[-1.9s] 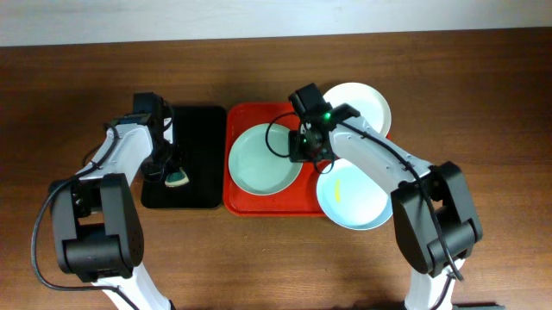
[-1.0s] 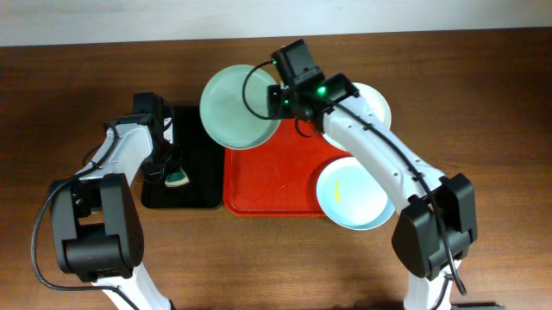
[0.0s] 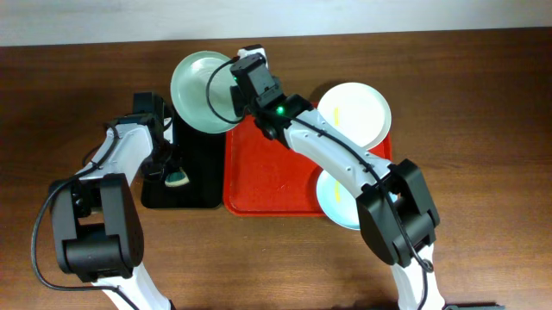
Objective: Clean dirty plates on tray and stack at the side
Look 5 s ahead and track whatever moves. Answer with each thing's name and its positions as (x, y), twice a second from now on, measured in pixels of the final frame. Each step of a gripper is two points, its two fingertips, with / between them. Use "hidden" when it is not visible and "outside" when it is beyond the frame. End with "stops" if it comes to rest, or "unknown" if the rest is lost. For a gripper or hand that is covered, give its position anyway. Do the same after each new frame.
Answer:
pale green plate: (209, 92) (185, 87) (177, 75) (174, 55) (164, 60) (165, 60) (171, 65) (211, 88) (290, 90) (377, 85) (419, 97)
robot's right gripper: (245, 83)/(245, 83) (220, 69)/(220, 69) (209, 57)/(209, 57) (206, 39)/(206, 39) (195, 45)/(196, 45) (196, 45)/(196, 45) (199, 47)/(199, 47) (248, 75)/(248, 75) (269, 106)/(269, 106) (402, 85)/(402, 85) (517, 132)/(518, 133)

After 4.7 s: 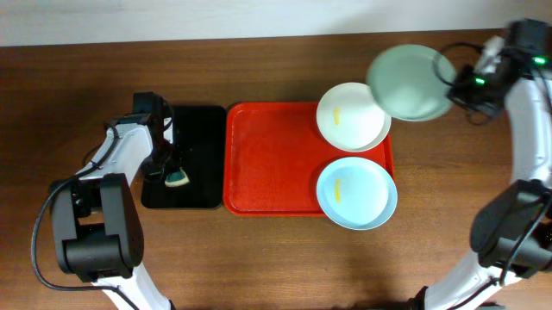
pale green plate: (411, 83) (424, 106) (436, 129) (435, 133) (429, 133) stops
light blue plate: (356, 193) (356, 193) (356, 193) (356, 193) (356, 193) (356, 193) (356, 193) (356, 193) (351, 188) (339, 177) (327, 165)
robot's right gripper: (457, 99)/(457, 99) (513, 147)/(513, 148) (475, 155)/(475, 155) (459, 148)/(460, 149) (458, 148)/(472, 159) (434, 137)/(452, 147) (391, 169)/(404, 172) (393, 194)/(407, 198) (395, 197)/(402, 198) (393, 201)/(400, 203) (382, 183)/(382, 184)

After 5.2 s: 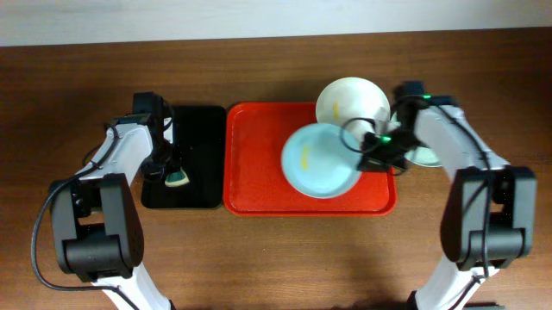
light blue plate: (322, 160) (275, 159) (278, 160) (278, 161) (279, 161) (281, 159) (282, 155) (281, 156) (281, 160) stops
robot's right gripper: (354, 167)/(354, 167) (313, 164)/(313, 164) (312, 162)/(327, 164) (316, 161)/(328, 162) (316, 165)/(317, 165) (319, 150)/(319, 150) (317, 154)/(329, 152) (318, 160)/(318, 160) (315, 161)/(322, 161) (316, 161)/(319, 161) (318, 164)/(318, 164)

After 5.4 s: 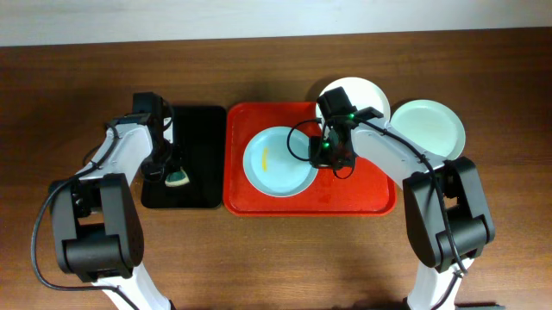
green and yellow sponge: (176, 174) (174, 165) (171, 155) (173, 152) (180, 160) (183, 172) (183, 171) (182, 169) (181, 164) (186, 154) (189, 150)
robot's left gripper: (177, 168)/(177, 168) (177, 168)/(177, 168) (157, 136)/(157, 136) (176, 142)/(176, 142) (180, 151)/(180, 151) (184, 165)/(184, 165) (184, 164)/(184, 164) (184, 162)/(184, 162) (174, 156)/(174, 156) (188, 141)/(188, 141) (189, 142)/(189, 142)

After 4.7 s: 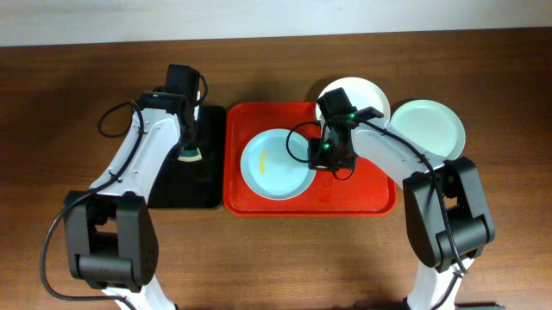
light blue plate: (278, 164) (277, 163) (276, 161) (274, 161) (270, 161) (265, 162) stops
green and yellow sponge: (190, 149) (189, 150) (189, 151) (189, 150) (189, 149) (190, 149) (190, 149) (192, 148) (211, 151) (235, 156) (251, 161)
robot's left gripper: (189, 141)/(189, 141) (189, 142)/(189, 142) (189, 142)/(189, 142) (187, 140)/(187, 140) (189, 140)/(189, 140) (190, 140)/(190, 140) (190, 140)/(190, 140) (190, 138)/(190, 138) (227, 145)/(227, 145) (246, 148)/(246, 148) (248, 156)/(248, 156)
robot's right gripper: (315, 166)/(315, 166) (314, 165)/(314, 165) (314, 165)/(314, 165) (313, 165)/(313, 165) (306, 167)/(306, 167) (301, 168)/(301, 168) stops

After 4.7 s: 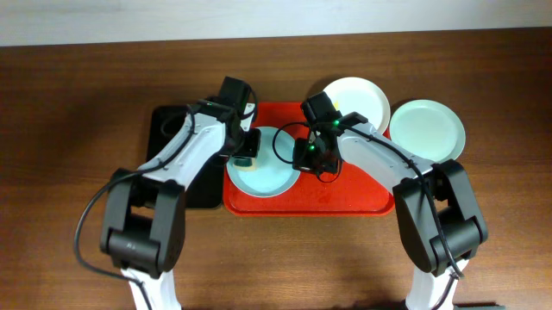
green and yellow sponge: (245, 158) (254, 163) (264, 168) (256, 154) (245, 156) (244, 162) (268, 170) (258, 156) (254, 160) (251, 164) (260, 165)
robot's left gripper: (248, 151)/(248, 151) (249, 157)/(249, 157) (270, 163)/(270, 163) (258, 146)/(258, 146) (244, 145)/(244, 145) (248, 156)/(248, 156) (275, 165)/(275, 165) (261, 150)/(261, 150) (243, 151)/(243, 151) (251, 156)/(251, 156) (271, 164)/(271, 164)

